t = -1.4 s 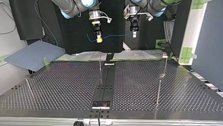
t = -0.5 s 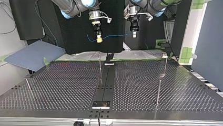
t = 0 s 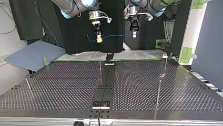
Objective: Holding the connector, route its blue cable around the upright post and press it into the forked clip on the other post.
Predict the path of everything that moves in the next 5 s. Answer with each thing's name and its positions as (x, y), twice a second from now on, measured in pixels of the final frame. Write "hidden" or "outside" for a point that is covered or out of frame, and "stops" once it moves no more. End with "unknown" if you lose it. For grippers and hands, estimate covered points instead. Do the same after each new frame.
robot's right gripper: (100, 40) (100, 40) (100, 40) (100, 40) (100, 40) (100, 40) (100, 40) (103, 36) (103, 36) (103, 36) (100, 39)

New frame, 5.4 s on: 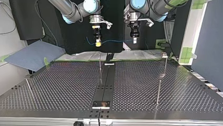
blue cable: (110, 41) (113, 48) (117, 56) (124, 62) (134, 70) (138, 78) (140, 85) (138, 85) (135, 85) (132, 83) (132, 80)
robot's left gripper: (135, 42) (138, 49) (148, 56) (161, 67) (182, 78) (181, 88) (188, 92) (182, 95) (174, 94) (165, 87) (161, 86)
robot's right gripper: (99, 44) (102, 52) (103, 60) (106, 66) (110, 72) (112, 82) (114, 89) (114, 87) (113, 87) (113, 82) (113, 75)

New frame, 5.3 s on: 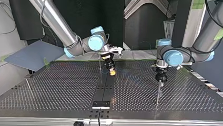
blue cable: (132, 79) (132, 77) (131, 74) (130, 70) (129, 65) (128, 62) (128, 60) (126, 61) (125, 60) (125, 59) (127, 57)
robot's left gripper: (161, 85) (164, 86) (165, 85) (165, 85) (166, 85) (168, 85) (168, 85) stops
robot's right gripper: (113, 71) (113, 65) (110, 61) (108, 53) (104, 44) (99, 38) (97, 37) (91, 40) (88, 45) stops

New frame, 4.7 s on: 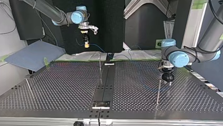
blue cable: (126, 58) (127, 57) (128, 56) (128, 56) (128, 56) (129, 54) stops
robot's left gripper: (168, 84) (168, 83) (166, 82) (168, 82) (168, 79) (165, 79) (172, 79) (189, 87) (204, 97) (213, 105) (181, 86)

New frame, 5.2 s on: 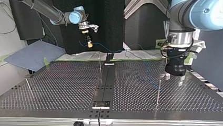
robot's left gripper: (175, 81) (160, 70) (161, 63) (170, 56) (172, 50) (172, 50) (169, 56) (156, 62) (145, 67) (149, 69) (147, 72)

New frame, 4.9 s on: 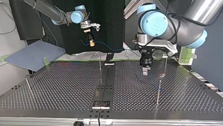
blue cable: (132, 52) (132, 52) (132, 52) (131, 52) (130, 54) (128, 57) (127, 59) stops
robot's left gripper: (147, 71) (149, 74) (149, 71) (148, 71) (148, 78) (147, 83) (139, 81) (134, 75) (131, 69) (128, 64) (124, 62)

